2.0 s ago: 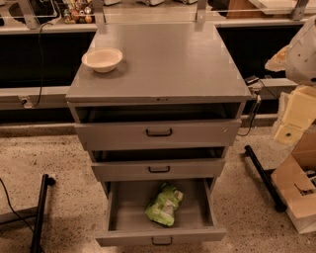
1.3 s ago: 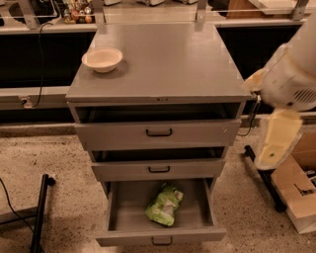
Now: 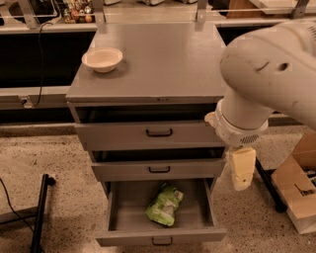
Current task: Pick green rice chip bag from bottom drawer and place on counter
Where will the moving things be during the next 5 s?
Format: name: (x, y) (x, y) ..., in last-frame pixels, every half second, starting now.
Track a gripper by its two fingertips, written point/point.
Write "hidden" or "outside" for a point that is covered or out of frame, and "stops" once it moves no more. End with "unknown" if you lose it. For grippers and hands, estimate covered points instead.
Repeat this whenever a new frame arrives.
robot gripper: (205, 119)/(240, 189) (203, 123)/(241, 191) (192, 129)/(231, 193) (177, 136)/(216, 195) (161, 143)/(200, 197) (153, 160)/(192, 208) (145, 177)/(185, 218) (141, 175)/(180, 214) (134, 177)/(172, 210) (129, 184)/(169, 212) (129, 186)/(169, 213)

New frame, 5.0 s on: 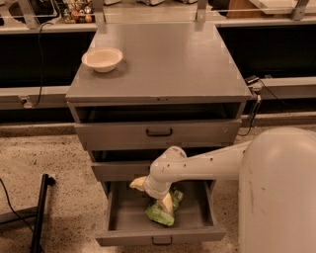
robot gripper: (129, 186)/(169, 213) (131, 189)/(170, 214) (132, 192)/(171, 215) (137, 194)/(173, 215) (140, 196)/(175, 216) (140, 196)/(176, 215) (141, 197)/(175, 215) (143, 199)/(176, 214) (147, 201)/(173, 214) (151, 203)/(168, 211) (156, 201)/(166, 207)

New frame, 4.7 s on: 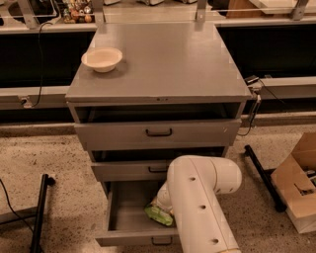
green rice chip bag: (163, 205) (166, 202) (169, 202) (172, 202) (175, 202) (176, 200) (177, 199) (176, 199) (180, 193) (185, 184) (192, 164)
robot gripper: (153, 203)/(166, 210) (157, 201)/(166, 206) (161, 200)/(168, 205) (165, 200)/(171, 205) (169, 200)/(174, 206) (171, 199)/(175, 205) (172, 199)/(177, 204) (172, 201)/(177, 206) (177, 198)/(180, 203) (182, 192)/(185, 197) (189, 172)/(192, 177)

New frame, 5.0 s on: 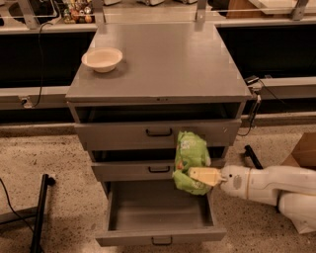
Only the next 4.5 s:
green rice chip bag: (192, 164) (198, 136) (198, 108) (193, 82) (183, 60) (175, 56) (171, 54) (170, 58) (169, 67) (169, 67)
robot gripper: (189, 172)/(192, 177) (195, 142)/(198, 148) (194, 113)/(197, 119) (188, 85)/(192, 91) (177, 61)/(182, 68) (169, 56)/(176, 62) (165, 53)/(172, 60) (160, 51)/(175, 63) (150, 41)/(188, 73) (149, 37)/(189, 73)

